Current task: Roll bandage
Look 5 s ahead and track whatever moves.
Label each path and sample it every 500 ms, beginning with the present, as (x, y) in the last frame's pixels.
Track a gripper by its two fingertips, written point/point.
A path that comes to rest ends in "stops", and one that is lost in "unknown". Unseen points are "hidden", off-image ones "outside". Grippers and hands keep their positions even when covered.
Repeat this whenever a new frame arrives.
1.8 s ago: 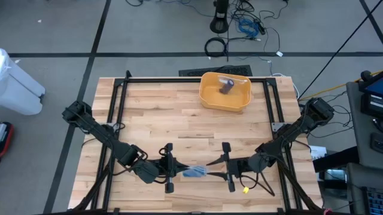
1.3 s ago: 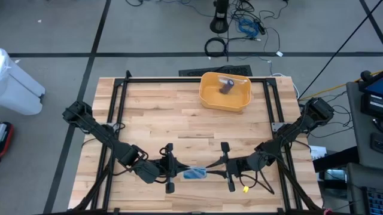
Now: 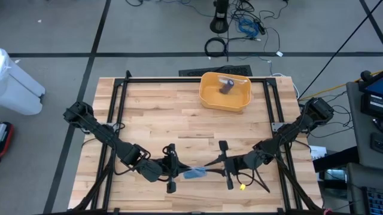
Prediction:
blue bandage roll: (194, 174) (197, 171) (200, 174) (199, 172) (199, 172) (199, 173) (200, 173) stops
clear zip bag: (194, 172) (196, 170) (199, 172) (199, 170) (199, 170) (199, 171) (200, 171) stops

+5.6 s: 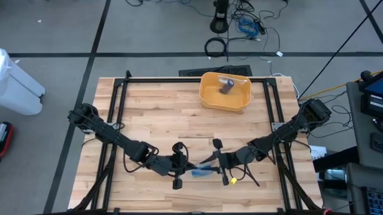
blue bandage roll: (202, 172) (203, 169) (202, 167) (198, 169) (197, 170) (194, 173) (195, 174) stops
clear zip bag: (202, 170) (203, 167) (202, 166) (198, 167) (197, 168) (194, 171) (195, 172) stops
robot's left gripper: (196, 168)/(196, 168) (197, 165)/(197, 165) (196, 167)/(196, 167) (192, 168)/(192, 168) (189, 170)/(189, 170) (188, 170)/(188, 170) (192, 168)/(192, 168) (192, 169)/(192, 169) (192, 170)/(192, 170) stops
robot's right gripper: (201, 169)/(200, 164) (199, 164)/(199, 162) (199, 162)/(199, 162) (201, 162)/(201, 162) (203, 162)/(203, 162) (210, 170)/(210, 169) (199, 170)/(198, 159) (195, 172)/(193, 164) (195, 169)/(194, 165) (195, 167)/(195, 167) (197, 169)/(197, 169)

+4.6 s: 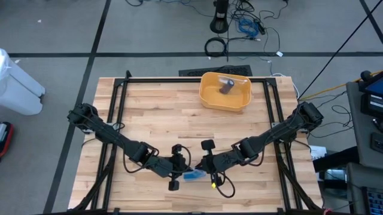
robot's left gripper: (192, 171)/(192, 171) (191, 172)/(191, 173) (190, 172)/(190, 176) (183, 172)/(183, 176) (175, 177)/(175, 178) (174, 173)/(174, 173) (177, 170)/(177, 170) (179, 170)/(179, 170) (180, 167)/(180, 167) (180, 167)/(180, 167) (176, 166)/(176, 166)
robot's right gripper: (196, 167)/(196, 167) (197, 169)/(197, 169) (197, 169)/(197, 169) (198, 168)/(198, 168) (197, 166)/(197, 166) (198, 167)/(198, 167) (196, 170)/(195, 164) (186, 168)/(185, 160) (184, 169)/(183, 165) (184, 166)/(184, 166) (185, 164)/(185, 164)

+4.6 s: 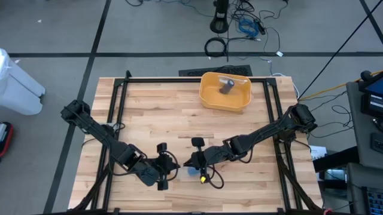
blue bandage roll: (198, 170) (195, 169) (192, 168) (194, 163) (206, 146) (218, 122) (222, 107) (226, 95) stops
clear zip bag: (195, 168) (192, 167) (189, 166) (191, 160) (204, 141) (217, 117) (222, 101) (226, 88) stops
robot's left gripper: (180, 167)/(180, 167) (175, 167)/(175, 167) (171, 165)/(171, 165) (170, 161)/(170, 161) (190, 139)/(190, 139) (202, 103)/(202, 103) (208, 86)/(208, 86) (216, 81)/(216, 81) (219, 79)/(219, 79) (216, 74)/(217, 77) (212, 71)/(214, 75)
robot's right gripper: (184, 165)/(184, 165) (186, 163)/(186, 163) (193, 162)/(193, 162) (200, 160)/(200, 160) (217, 140)/(217, 140) (234, 108)/(234, 108) (238, 90)/(238, 90) (245, 88)/(245, 88) (244, 89)/(244, 89) (242, 85)/(243, 84) (241, 80)/(247, 76)

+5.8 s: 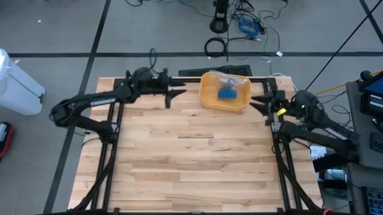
robot's left gripper: (187, 85)/(188, 91) (171, 93)/(172, 99) (168, 101)/(169, 106) (162, 104)/(162, 107) (158, 111)/(158, 111) (156, 115)/(156, 116) (151, 113)/(151, 113) stops
robot's right gripper: (249, 101)/(250, 97) (241, 112)/(241, 108) (241, 115)/(240, 115) (239, 115)/(239, 115) (239, 115)/(239, 115) (238, 115)/(238, 115) (238, 120)/(238, 120) (239, 116)/(239, 116) (237, 118)/(237, 118) (241, 119)/(241, 119) (242, 117)/(242, 117)

